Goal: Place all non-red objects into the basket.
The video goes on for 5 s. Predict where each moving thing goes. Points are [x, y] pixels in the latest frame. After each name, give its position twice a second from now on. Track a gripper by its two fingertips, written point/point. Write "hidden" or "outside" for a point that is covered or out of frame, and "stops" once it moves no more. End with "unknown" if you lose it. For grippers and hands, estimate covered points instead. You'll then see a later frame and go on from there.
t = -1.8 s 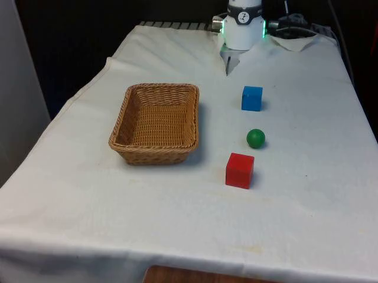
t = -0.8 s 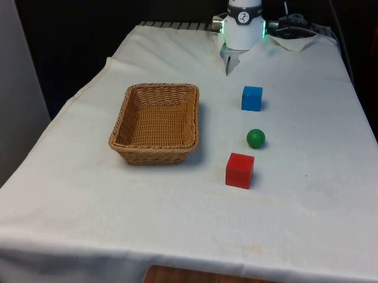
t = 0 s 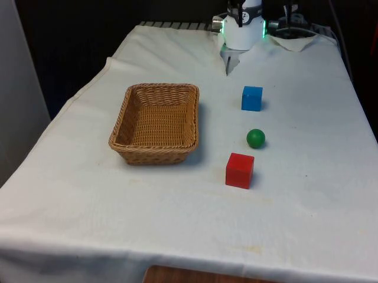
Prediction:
green ball: [256, 139] [256, 139] [256, 139] [256, 139] [256, 139] [256, 139] [256, 139] [256, 139] [255, 139] [254, 133] [255, 117]
black two-finger gripper: [240, 27]/[288, 26] [239, 48]/[286, 46] [240, 72]/[285, 72] [241, 92]/[285, 92] [241, 105]/[284, 106] [239, 120]/[281, 122] [235, 132]/[277, 135] [234, 139]/[273, 142] [239, 143]/[268, 145] [243, 139]/[265, 141] [243, 125]/[266, 126]

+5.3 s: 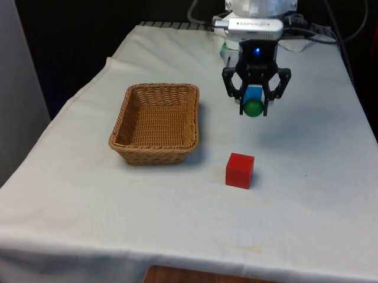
green ball: [253, 107] [233, 101] [209, 103] [186, 112] [173, 118] [166, 122] [160, 122] [157, 118] [154, 107] [157, 100] [170, 100]
black two-finger gripper: [241, 115]/[265, 116] [221, 109]/[245, 110] [197, 110]/[221, 112] [174, 118]/[197, 121] [161, 124]/[183, 127] [154, 127]/[176, 131] [147, 126]/[173, 131] [138, 119]/[175, 126] [134, 108]/[174, 114] [137, 92]/[178, 97] [147, 73]/[188, 76]

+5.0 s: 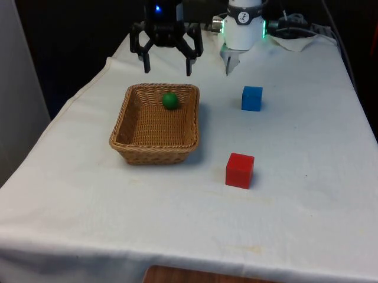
black two-finger gripper: [147, 73]/[188, 76] [163, 56]/[204, 57] [175, 41]/[216, 41] [183, 31]/[224, 31] [187, 22]/[228, 21] [193, 15]/[234, 14] [206, 10]/[246, 9] [220, 13]/[259, 12] [233, 20]/[272, 20] [245, 26]/[285, 27] [249, 40]/[288, 38]

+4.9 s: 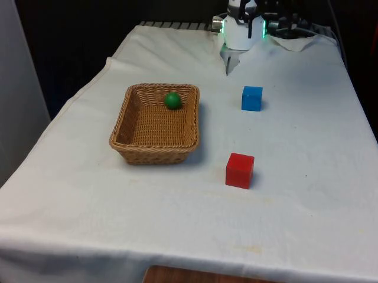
black two-finger gripper: [249, 38]/[289, 36] [246, 46]/[285, 45] [245, 59]/[283, 57] [245, 67]/[283, 65] [246, 74]/[282, 74] [245, 81]/[282, 82] [243, 86]/[278, 88] [239, 89]/[274, 92] [235, 91]/[269, 95] [232, 93]/[264, 98] [236, 97]/[258, 101]

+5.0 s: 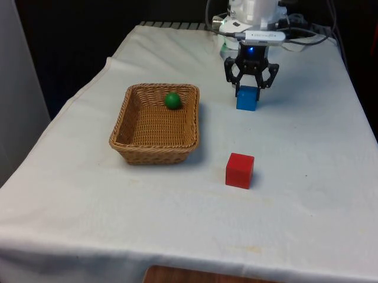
blue cube: [247, 98] [250, 81] [252, 65] [249, 64] [235, 68] [221, 77] [206, 86] [190, 95] [171, 104] [161, 113] [160, 120]
black two-finger gripper: [236, 97]/[258, 101] [239, 81]/[261, 84] [240, 64]/[263, 67] [237, 64]/[261, 67] [223, 67]/[247, 70] [208, 76]/[233, 79] [194, 85]/[218, 89] [178, 94]/[202, 98] [158, 103]/[182, 108] [148, 110]/[173, 115] [145, 110]/[176, 117]

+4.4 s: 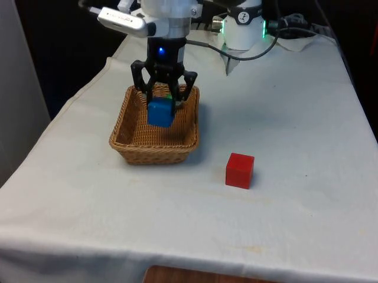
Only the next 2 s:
blue cube: [161, 112] [160, 119] [160, 125] [159, 129] [159, 129]
black two-finger gripper: [148, 110]/[172, 115] [145, 110]/[176, 117] [142, 111]/[179, 118] [147, 106]/[188, 113] [164, 93]/[206, 98]

